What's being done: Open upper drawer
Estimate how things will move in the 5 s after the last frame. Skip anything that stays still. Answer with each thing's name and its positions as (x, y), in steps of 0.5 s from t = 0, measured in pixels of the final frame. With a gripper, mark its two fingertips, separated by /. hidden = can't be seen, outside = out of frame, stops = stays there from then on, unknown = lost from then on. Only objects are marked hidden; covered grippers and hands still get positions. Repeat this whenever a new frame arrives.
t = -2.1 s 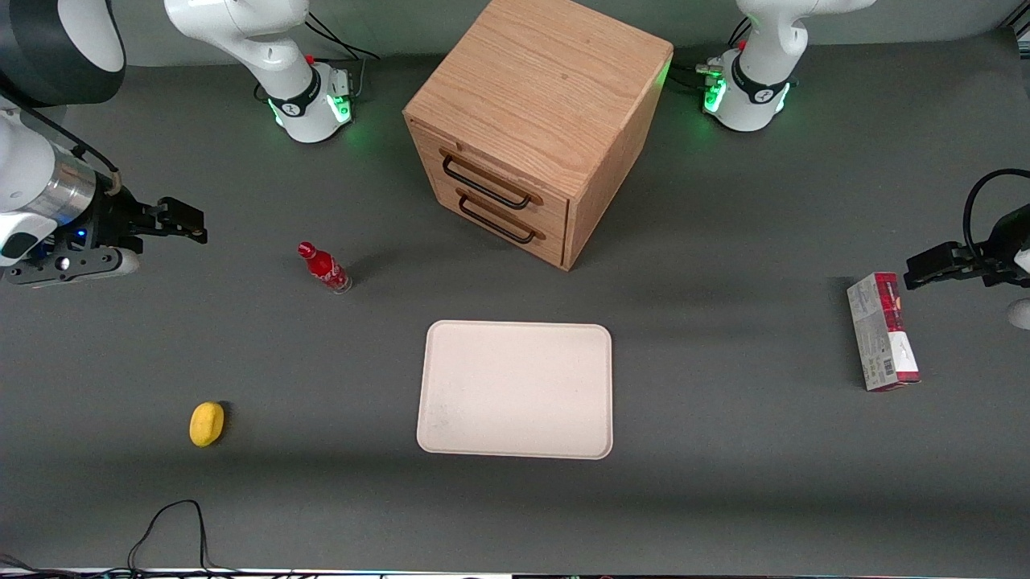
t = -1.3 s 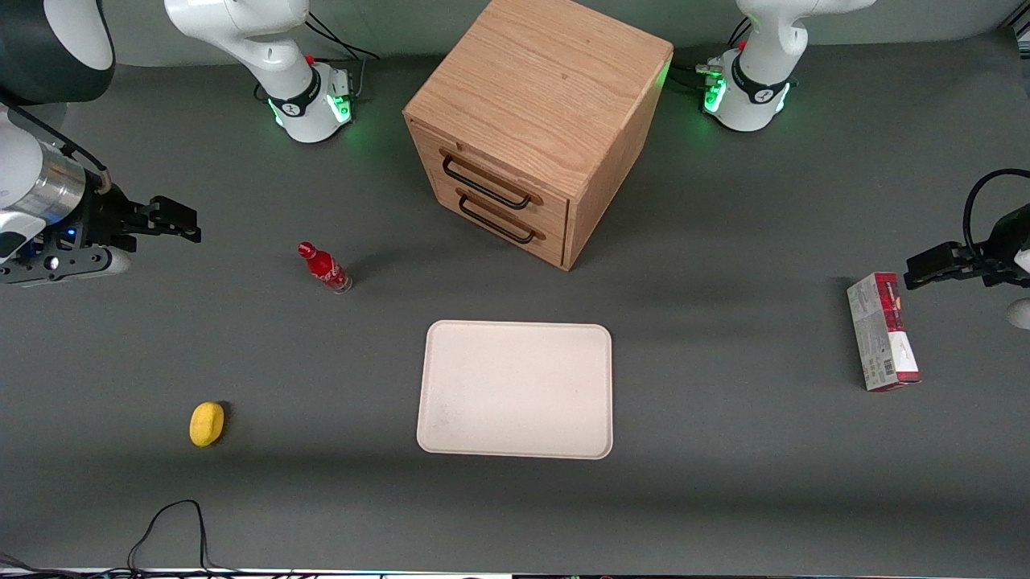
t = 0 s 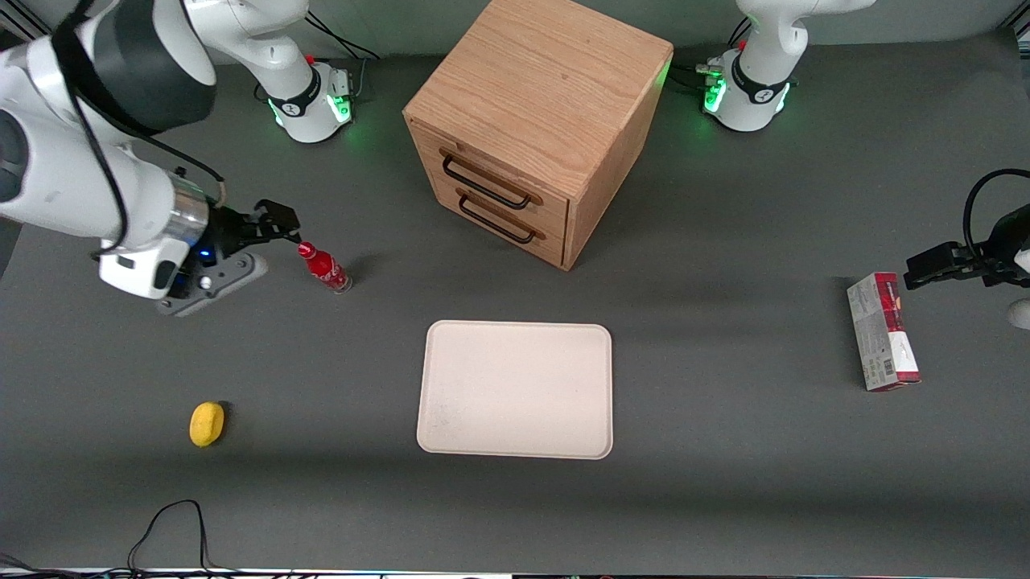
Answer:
gripper: (244, 265)/(295, 238) (316, 287)/(359, 253) (382, 279)/(417, 240) (422, 256)/(452, 213) (432, 225)/(459, 182) (436, 205)/(462, 162) (446, 203)/(470, 160) (446, 204)/(470, 160) (447, 212)/(472, 169) stops

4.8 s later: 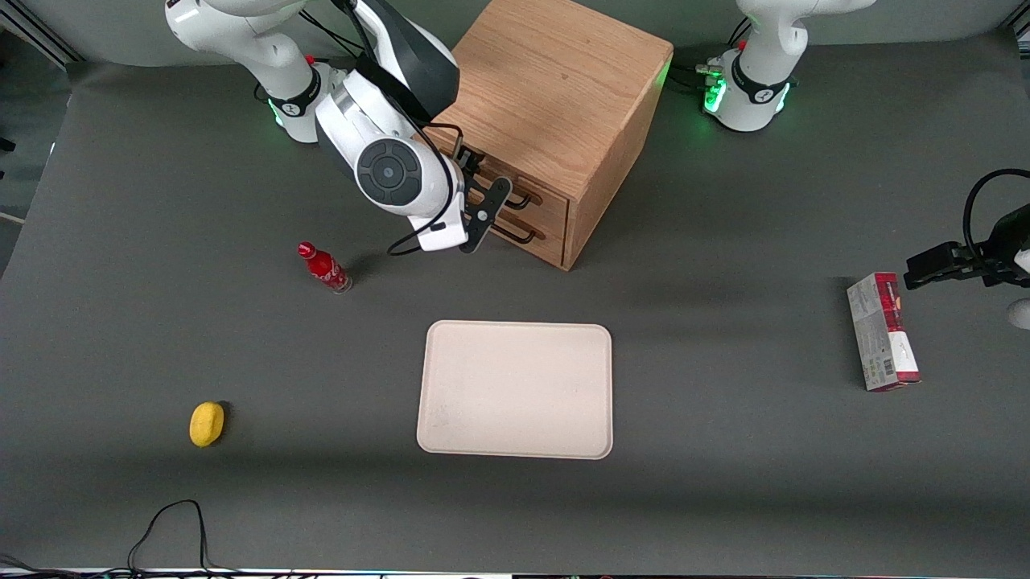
upper wooden drawer with black handle: (526, 125) (526, 125) (526, 125) (526, 125) (525, 128) (516, 140) (507, 154) (496, 169) (489, 181) (481, 192) (473, 203)
gripper: (449, 215)/(474, 172) (453, 212)/(476, 168) (454, 213)/(476, 169) (459, 224)/(481, 180) (459, 226)/(481, 183) (452, 236)/(474, 193) (440, 261)/(463, 218) (428, 279)/(452, 236) (416, 292)/(441, 250) (405, 302)/(430, 259) (391, 311)/(417, 269)

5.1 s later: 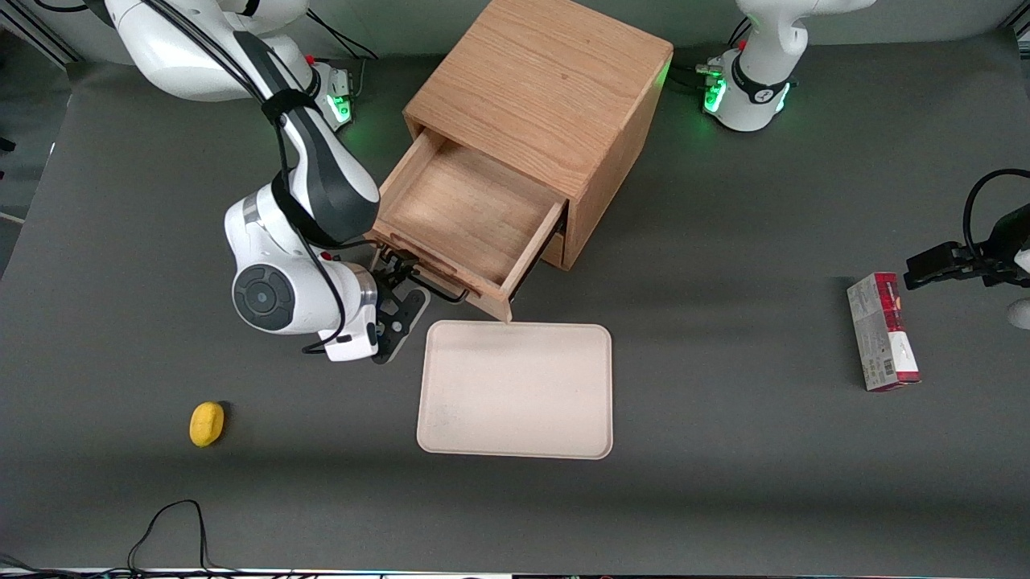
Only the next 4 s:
upper wooden drawer with black handle: (472, 206) (464, 217) (458, 226) (454, 233) stops
gripper: (387, 314)/(414, 272) (378, 325)/(406, 285) (371, 332)/(399, 292) (363, 342)/(393, 302) (352, 348)/(383, 306) (322, 321)/(357, 279) (242, 257)/(294, 235) (194, 243)/(248, 230) (166, 225)/(222, 216)

